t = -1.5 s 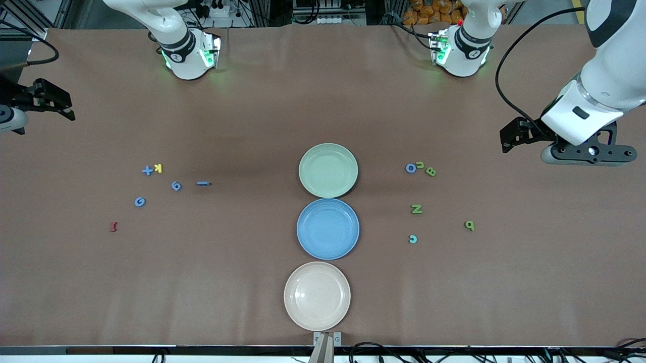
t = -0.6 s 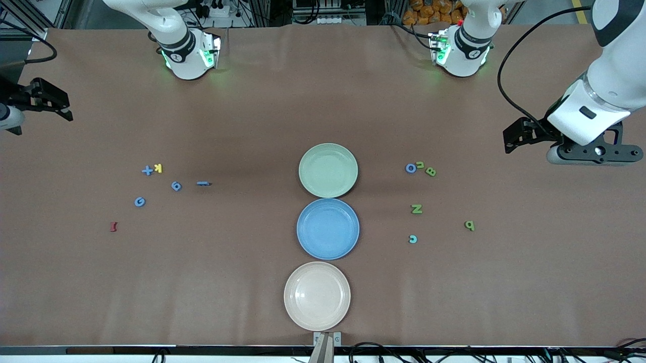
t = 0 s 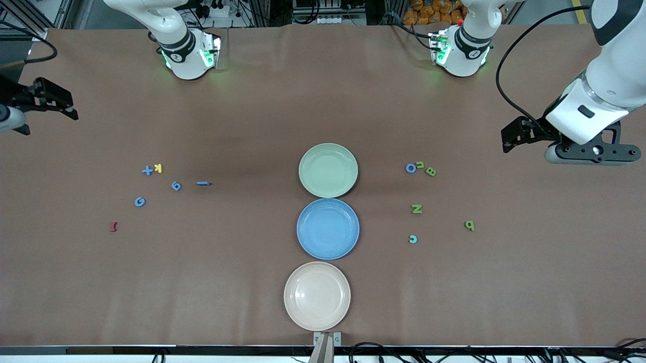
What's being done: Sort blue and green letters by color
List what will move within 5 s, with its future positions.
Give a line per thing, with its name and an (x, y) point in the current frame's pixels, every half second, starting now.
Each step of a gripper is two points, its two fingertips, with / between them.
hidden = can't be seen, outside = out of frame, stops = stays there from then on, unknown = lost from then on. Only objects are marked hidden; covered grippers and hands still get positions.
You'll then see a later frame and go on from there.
robot's left gripper: (505, 150)/(547, 152) (498, 149)/(540, 151) (491, 151)/(532, 154) (469, 161)/(506, 165) (456, 171)/(490, 174) (458, 188)/(490, 190) (456, 209)/(487, 207) (456, 213)/(486, 211) (458, 221)/(486, 219) stops
robot's right gripper: (32, 131)/(76, 117) (45, 135)/(86, 123) (83, 144)/(123, 132) (102, 168)/(140, 154) (129, 196)/(163, 182) (159, 213)/(189, 198) (182, 223)/(210, 208) (188, 224)/(215, 210) stops

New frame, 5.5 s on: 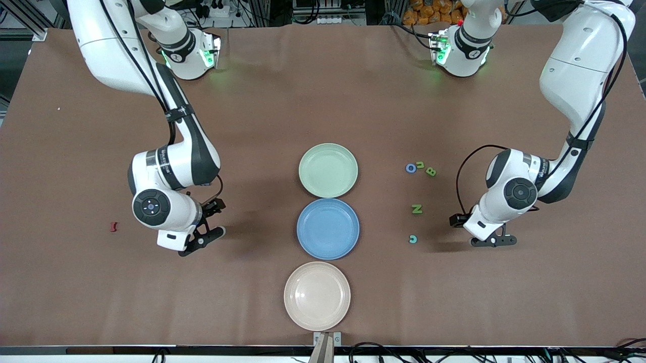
robot's left gripper: (456, 226)/(483, 224) (462, 228)/(476, 227) (465, 229)/(473, 228) (439, 224)/(447, 224) (391, 193)/(399, 192) (353, 165)/(360, 164) (344, 157)/(352, 155) (344, 164)/(352, 162) (337, 170)/(350, 167) (333, 174)/(358, 167) (336, 177)/(361, 169)
robot's right gripper: (192, 224)/(218, 210) (192, 224)/(218, 210) (190, 225)/(216, 210) (184, 226)/(211, 211) (183, 225)/(210, 211) (155, 230)/(181, 215) (147, 240)/(173, 225) (151, 242)/(177, 227) (157, 237)/(183, 221) (168, 229)/(194, 213) (197, 217)/(216, 194)

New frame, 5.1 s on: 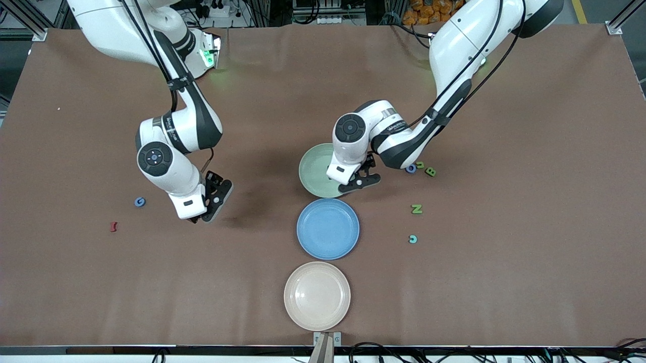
robot's left gripper: (338, 178)/(363, 170) (341, 182)/(365, 174) (341, 183)/(365, 175) (341, 184)/(365, 176) (343, 186)/(367, 177) (343, 186)/(368, 178) (345, 188)/(369, 179) (345, 188)/(369, 179) (344, 188)/(369, 179) (344, 194)/(369, 185) (359, 207)/(384, 197)
robot's right gripper: (202, 215)/(218, 191) (204, 210)/(210, 184) (193, 201)/(198, 176) (193, 199)/(196, 174) (197, 199)/(200, 174) (201, 199)/(204, 176) (203, 196)/(204, 185) (202, 193)/(202, 190) (195, 199)/(195, 196) (211, 199)/(212, 197) (241, 195)/(242, 192)

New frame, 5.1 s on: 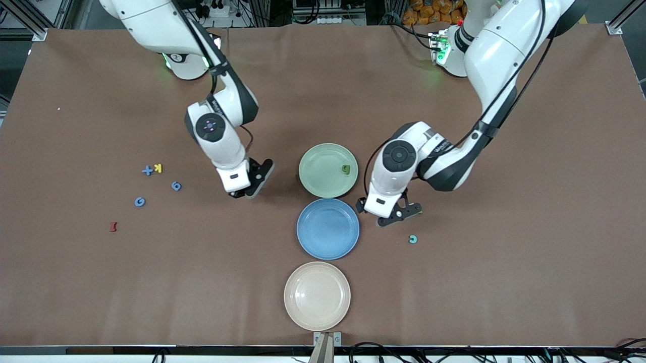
robot's left gripper: (365, 211)/(391, 201) (383, 218)/(409, 209) (390, 220)/(416, 211) (390, 220)/(416, 211) (391, 220)/(417, 211) (391, 219)/(417, 211) (391, 220)/(417, 211) stops
robot's right gripper: (250, 192)/(252, 189) (283, 183)/(285, 182) (298, 182)/(300, 180) (301, 193)/(304, 192) (309, 210)/(312, 209) (314, 224)/(317, 223) (309, 230)/(322, 225) (298, 221)/(324, 211) (274, 217)/(299, 202) (227, 233)/(251, 213) (179, 237)/(198, 213)

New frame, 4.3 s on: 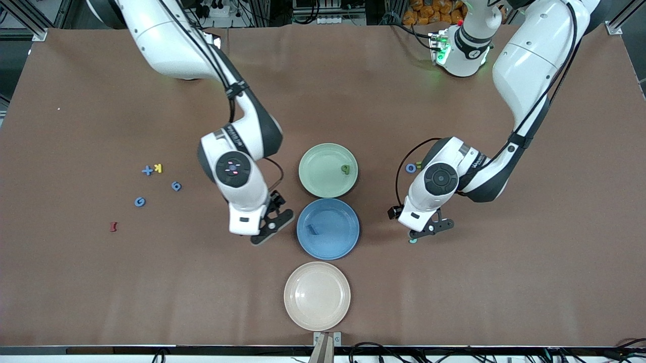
robot's right gripper: (251, 229)/(275, 211) (191, 237)/(212, 214) (176, 232)/(194, 208) (164, 223)/(179, 199) (166, 215)/(181, 193) (160, 210)/(175, 187) (163, 204)/(177, 183) (156, 197)/(172, 176) (154, 195)/(174, 178) (172, 194)/(192, 177) (169, 188)/(187, 170)

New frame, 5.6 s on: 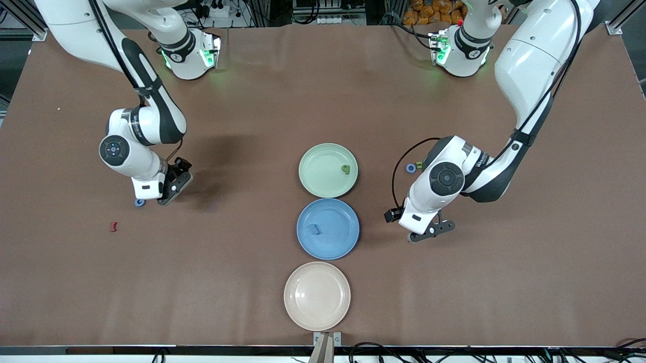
small blue letter g: hidden hidden hidden hidden hidden (171, 192) (179, 196) (194, 201) (213, 202) (226, 201) hidden
robot's right gripper: (169, 193)/(187, 174) (164, 197)/(181, 177) (165, 200)/(181, 180) (166, 198)/(182, 179) (168, 197)/(181, 181) (166, 194)/(170, 188) (165, 198)/(170, 192) (189, 204)/(194, 198) (210, 205)/(216, 200) (226, 202)/(232, 197) (237, 197)/(243, 192)

